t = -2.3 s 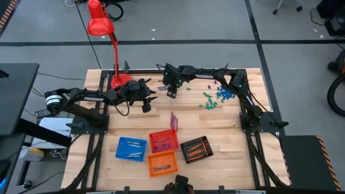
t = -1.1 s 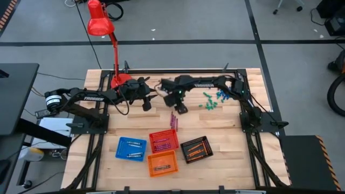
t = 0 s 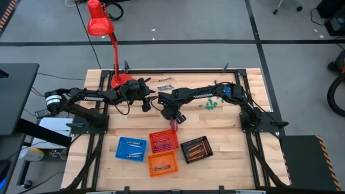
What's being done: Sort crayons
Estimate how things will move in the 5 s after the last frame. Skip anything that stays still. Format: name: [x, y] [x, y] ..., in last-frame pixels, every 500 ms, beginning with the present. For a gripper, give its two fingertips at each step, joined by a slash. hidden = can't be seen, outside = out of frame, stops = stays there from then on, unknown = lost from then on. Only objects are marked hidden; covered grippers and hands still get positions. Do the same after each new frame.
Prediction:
purple crayon: [171, 119] [168, 115] [164, 114] [163, 114] [163, 113] [162, 112] hidden [162, 141] stops
robot's right gripper: [171, 118]/[168, 114] [166, 114]/[163, 110] [166, 114]/[163, 110] [167, 115]/[166, 111] [166, 113]/[166, 113] [166, 113]/[166, 112] [166, 132]/[165, 131] [167, 140]/[167, 140] [167, 137]/[167, 135] [166, 130]/[165, 126] [170, 126]/[169, 122]

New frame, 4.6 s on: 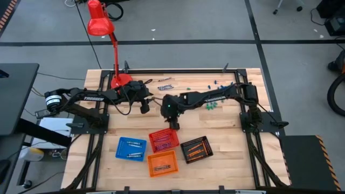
purple crayon: hidden hidden hidden hidden [177, 125] [177, 124] hidden hidden hidden [167, 134] [165, 138]
robot's right gripper: [165, 123]/[164, 120] [170, 129]/[169, 126] [171, 123]/[170, 120] [181, 125]/[177, 121] [180, 127]/[176, 124] [181, 127]/[178, 124] [183, 125]/[182, 125] [184, 121]/[184, 121] [175, 131]/[175, 130] [163, 134]/[163, 133] [165, 137]/[165, 137]

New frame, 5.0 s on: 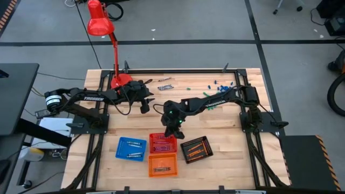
purple crayon: hidden hidden [175, 122] [175, 122] [173, 121] [173, 120] [173, 119] [172, 120] [167, 132] [165, 139] [165, 140]
purple crayon: hidden hidden [173, 122] [172, 122] [166, 121] [165, 121] [165, 120] [164, 120] [164, 120] hidden hidden
robot's right gripper: [165, 137]/[165, 137] [167, 138]/[166, 136] [168, 127]/[167, 124] [174, 124]/[173, 122] [174, 124]/[172, 122] [175, 122]/[174, 120] [175, 121]/[175, 121] [169, 120]/[169, 119] [163, 136]/[163, 136] [164, 140]/[164, 140] [164, 138]/[162, 135]

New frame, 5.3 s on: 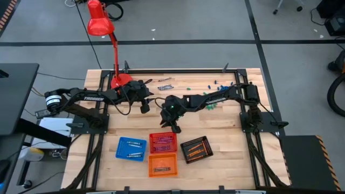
purple crayon: hidden [165, 121] [164, 119] [164, 118] [164, 117] [161, 124] [161, 139] stops
robot's left gripper: [154, 94]/[155, 98] [154, 94]/[155, 98] [154, 94]/[155, 98] [154, 94]/[155, 98] [154, 94]/[155, 98] [154, 94]/[155, 98] [154, 94]/[155, 98] [154, 94]/[155, 98] [154, 94]/[155, 98] [157, 92]/[158, 96] [165, 91]/[166, 95]
robot's right gripper: [161, 128]/[161, 126] [164, 120]/[162, 116] [166, 123]/[164, 119] [167, 119]/[166, 116] [167, 117]/[167, 116] [163, 124]/[163, 123] [166, 137]/[165, 136] [167, 140]/[166, 137] [168, 124]/[167, 121] [171, 109]/[171, 107] [176, 109]/[176, 106]

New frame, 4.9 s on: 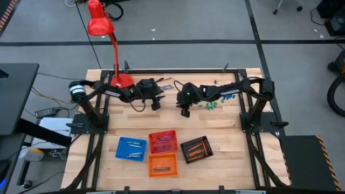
gray crayon: [167, 88] [167, 88] [167, 88] [167, 88] [167, 89] [169, 90] [170, 94] [170, 94] [170, 94] [170, 96] [169, 98]
robot's left gripper: [164, 92]/[165, 96] [165, 87]/[167, 91] [166, 88]/[167, 92] [168, 88]/[169, 92] [165, 87]/[166, 91] [167, 89]/[168, 93] [170, 93]/[170, 96] [171, 98]/[172, 102] [169, 90]/[171, 94] [169, 94]/[170, 97] [169, 97]/[169, 98]
robot's right gripper: [176, 107]/[176, 105] [173, 114]/[173, 112] [174, 112]/[174, 110] stops

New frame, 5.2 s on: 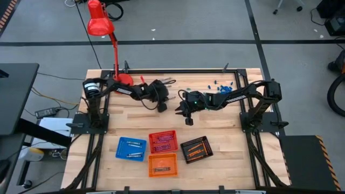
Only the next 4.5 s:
gray crayon: [169, 99] hidden hidden hidden [135, 148] stops
robot's left gripper: [168, 98]/[168, 99] [160, 104]/[160, 105] [143, 117]/[143, 118] [133, 139]/[133, 140] [133, 147]/[133, 148] [141, 142]/[140, 144] [158, 110]/[158, 114] [160, 97]/[161, 100] [164, 86]/[165, 89] [166, 85]/[167, 87]
robot's right gripper: [175, 114]/[175, 111] [177, 112]/[177, 109] [177, 112]/[177, 109] [177, 112]/[177, 109] [176, 107]/[176, 105] stops

